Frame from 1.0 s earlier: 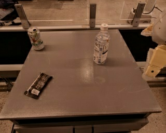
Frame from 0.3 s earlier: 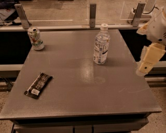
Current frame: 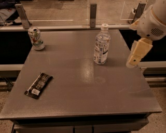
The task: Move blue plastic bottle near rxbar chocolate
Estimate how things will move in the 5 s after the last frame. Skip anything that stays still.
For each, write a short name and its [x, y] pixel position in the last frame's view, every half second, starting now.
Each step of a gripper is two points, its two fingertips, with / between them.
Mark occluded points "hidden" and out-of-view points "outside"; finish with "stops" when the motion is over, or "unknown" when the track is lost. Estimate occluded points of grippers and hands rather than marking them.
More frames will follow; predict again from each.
clear plastic water bottle: [102, 46] [102, 46] [102, 46] [101, 45] [101, 44] [96, 43] [83, 42] [75, 43] [66, 45] [67, 45] [65, 44]
robot gripper: [129, 66]/[130, 28] [115, 56]/[121, 23] [104, 51]/[110, 25] [102, 49]/[108, 28] [100, 47]/[105, 32] [95, 46]/[99, 34] [83, 44]/[86, 32] [75, 47]/[78, 34] [67, 50]/[70, 36] [67, 50]/[70, 36] [66, 49]/[69, 35]

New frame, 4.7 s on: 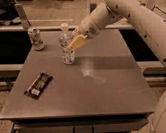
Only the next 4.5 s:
clear plastic water bottle: [67, 45] [65, 43] [62, 41] [62, 40] [64, 44] [65, 48] [64, 52] [62, 56] [62, 57] [62, 58]
robot gripper: [67, 50]/[71, 36] [65, 48]/[68, 34] [64, 46]/[66, 32] [63, 46]/[65, 32] [65, 49]/[67, 36] [66, 53]/[69, 39] [65, 57]/[67, 43] [64, 61]/[65, 46] [67, 65]/[64, 46] [70, 68]/[64, 44]

